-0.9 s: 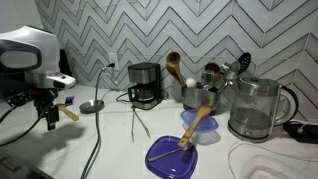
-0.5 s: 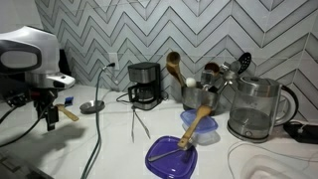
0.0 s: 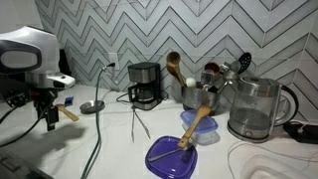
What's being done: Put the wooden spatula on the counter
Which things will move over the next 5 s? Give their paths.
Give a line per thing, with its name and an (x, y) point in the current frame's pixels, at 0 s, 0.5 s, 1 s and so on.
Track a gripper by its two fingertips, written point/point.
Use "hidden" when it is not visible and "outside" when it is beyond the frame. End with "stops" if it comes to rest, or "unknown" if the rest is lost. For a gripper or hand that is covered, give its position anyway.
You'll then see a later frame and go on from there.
gripper: (52, 130)/(42, 120) (52, 130)/(42, 120) (55, 130)/(46, 120) (67, 132)/(57, 122) (91, 133)/(77, 123) (125, 128)/(108, 121) (127, 127)/(109, 120) (140, 134)/(121, 125) (165, 145)/(141, 135) (189, 148)/(163, 137) (199, 146)/(174, 136)

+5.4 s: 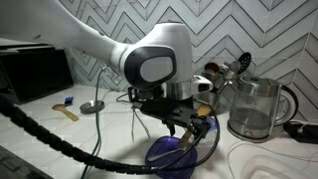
solid wooden spatula: (195, 125) (195, 125) (194, 125) (193, 119) (170, 107) (148, 97) (130, 100) (115, 103) (110, 112) (112, 119) (113, 123)
gripper: (196, 144)/(174, 136) (192, 144)/(175, 138) (188, 144)/(181, 141) (189, 138)/(182, 136) (176, 120)/(169, 119) (144, 114)/(137, 115) (119, 118)/(112, 119) (118, 119)/(111, 120) (113, 128)/(106, 129) (116, 135)/(109, 136) (122, 128)/(105, 131)

